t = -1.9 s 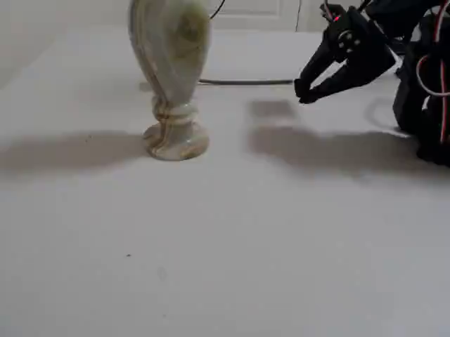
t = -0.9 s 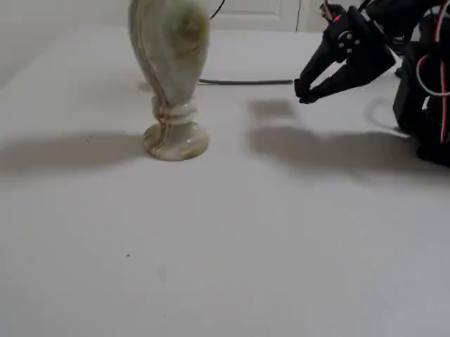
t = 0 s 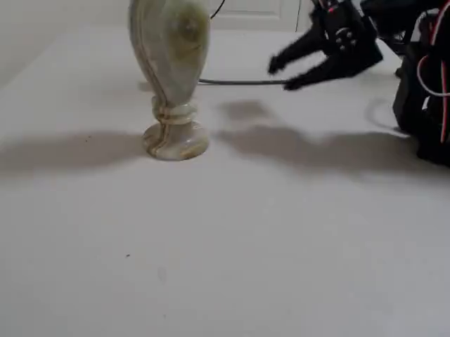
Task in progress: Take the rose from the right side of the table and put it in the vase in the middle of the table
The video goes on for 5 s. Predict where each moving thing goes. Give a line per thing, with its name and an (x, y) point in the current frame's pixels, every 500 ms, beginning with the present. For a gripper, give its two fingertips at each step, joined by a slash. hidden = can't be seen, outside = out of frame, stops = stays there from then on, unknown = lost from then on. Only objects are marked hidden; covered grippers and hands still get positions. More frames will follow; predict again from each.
rose with green stem: (222, 81) (222, 81) (222, 81) (221, 82) (220, 83) (219, 84) (211, 84) hidden hidden hidden hidden
black robot gripper: (271, 71)/(285, 88) (224, 0)/(244, 6) (172, 28)/(200, 47) (173, 49)/(200, 64) (175, 69)/(199, 81) (176, 90)/(199, 98) (187, 95)/(199, 99) outside outside outside outside

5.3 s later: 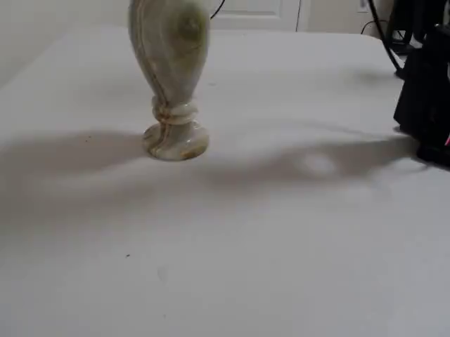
black robot gripper: outside outside outside outside outside outside outside outside (319, 62)/(323, 70) (313, 101)/(318, 108) (311, 103)/(316, 110)

